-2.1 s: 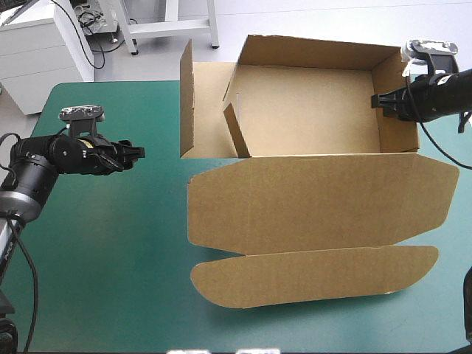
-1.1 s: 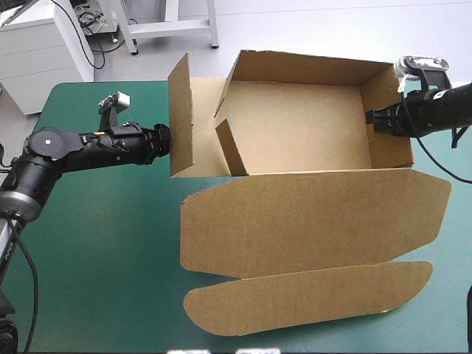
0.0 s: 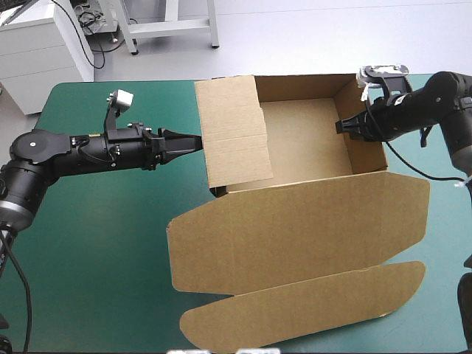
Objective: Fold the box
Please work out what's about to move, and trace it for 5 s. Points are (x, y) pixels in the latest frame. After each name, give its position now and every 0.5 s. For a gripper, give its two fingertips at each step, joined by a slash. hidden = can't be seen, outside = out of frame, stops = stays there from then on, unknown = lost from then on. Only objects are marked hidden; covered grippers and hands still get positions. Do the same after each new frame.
brown cardboard box: (291, 210) (279, 210) (275, 208) (257, 221) (237, 231) (226, 235) (229, 237) (249, 242) (244, 252) (237, 256) (237, 256)
left gripper: (203, 145)/(203, 140) (203, 149)/(202, 143) (202, 152)/(202, 145) (187, 168)/(186, 162) (165, 178)/(167, 173) (142, 185)/(150, 181) (143, 183)/(154, 180) (171, 180)/(181, 179) (174, 189)/(182, 187) (176, 185)/(187, 185) (171, 173)/(193, 175)
right gripper: (351, 137)/(359, 138) (334, 137)/(342, 138) (330, 136)/(338, 137) (304, 148)/(312, 148) (285, 160)/(293, 159) (277, 166)/(285, 166) (283, 169)/(291, 169) (302, 173)/(309, 173) (297, 184)/(304, 184) (297, 187)/(308, 187) (289, 176)/(313, 175)

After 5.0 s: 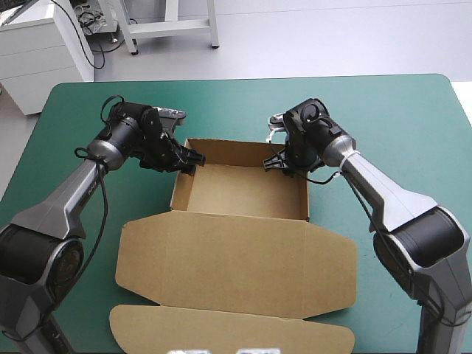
brown cardboard box: (237, 256) (237, 256) (237, 256) (238, 256) (246, 254) (298, 243) (397, 226) (415, 236) (420, 238) stops
left gripper: (171, 173)/(193, 175) (130, 119)/(159, 118) (88, 136)/(120, 143) (65, 220)/(93, 249) (78, 290)/(100, 325) (84, 302)/(105, 335) stops
right gripper: (289, 176)/(313, 175) (307, 138)/(335, 138) (307, 148)/(341, 149) (299, 177)/(328, 176) (306, 185)/(316, 184) (358, 171)/(364, 172) (471, 172)/(471, 174) outside outside (453, 137)/(471, 124) (428, 194)/(447, 175)

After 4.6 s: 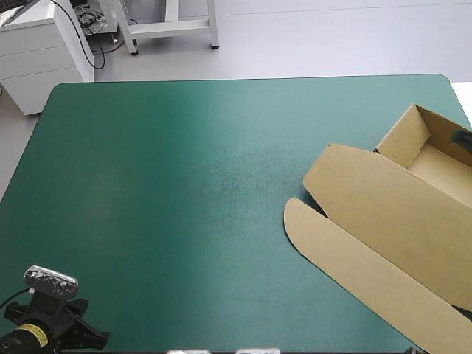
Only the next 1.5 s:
right gripper: (453, 137)/(471, 124) (421, 209)/(441, 189) (390, 282)/(409, 253) (370, 327)/(389, 294)

